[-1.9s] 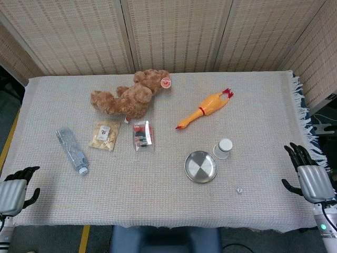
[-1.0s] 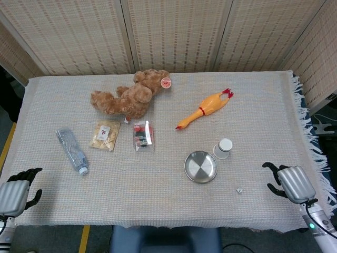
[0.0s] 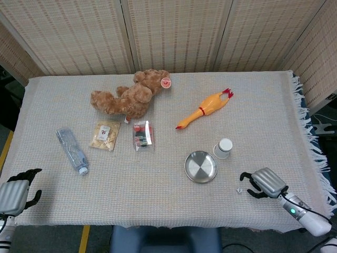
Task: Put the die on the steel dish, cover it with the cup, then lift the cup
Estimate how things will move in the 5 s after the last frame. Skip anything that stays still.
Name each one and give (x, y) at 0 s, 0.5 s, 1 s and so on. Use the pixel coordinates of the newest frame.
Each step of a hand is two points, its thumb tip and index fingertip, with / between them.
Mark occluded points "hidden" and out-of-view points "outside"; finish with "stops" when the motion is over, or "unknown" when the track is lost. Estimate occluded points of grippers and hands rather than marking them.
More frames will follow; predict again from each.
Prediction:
small white die: (239, 190) (238, 190) (230, 191) (227, 187) (218, 176) (210, 169) (207, 169) (207, 169) (207, 169) (207, 169) hidden
white paper cup: (223, 149) (223, 149) (223, 149) (223, 149) (223, 149) (223, 149) (223, 149) (223, 149) (222, 149) (212, 154) (208, 161)
right robot hand: (248, 190)/(241, 180) (241, 192)/(236, 185) (232, 193)/(229, 188) (229, 190)/(226, 184) (219, 179)/(216, 173) (213, 171)/(209, 163) (217, 162)/(211, 147) (226, 154)/(219, 134) (226, 154)/(221, 138) (217, 159)/(212, 144) (213, 166)/(207, 150)
human hand: outside (3, 131)/(14, 129) (27, 122)/(37, 118) (27, 122)/(44, 119) stops

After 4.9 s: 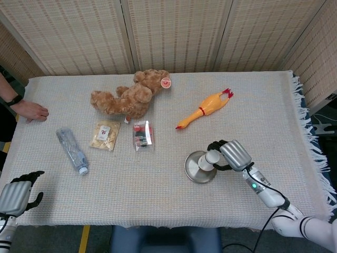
white paper cup: (209, 161) (204, 164) (198, 165) (196, 166) (198, 164) (198, 165) (198, 166) (196, 169) (198, 164) (197, 166) (216, 161)
right robot hand: (214, 165)/(208, 149) (209, 168)/(202, 153) (200, 171)/(194, 156) (199, 172)/(193, 157) (201, 169)/(195, 155) (202, 170)/(195, 155) (201, 172)/(195, 156) (200, 175)/(194, 159) (203, 170)/(197, 155) (202, 172)/(196, 156) (220, 168)/(216, 152)

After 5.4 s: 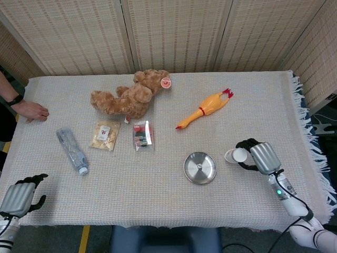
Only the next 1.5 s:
right robot hand: (239, 163)/(236, 147) (243, 162)/(240, 141) (256, 166)/(255, 136) (272, 168)/(275, 136)

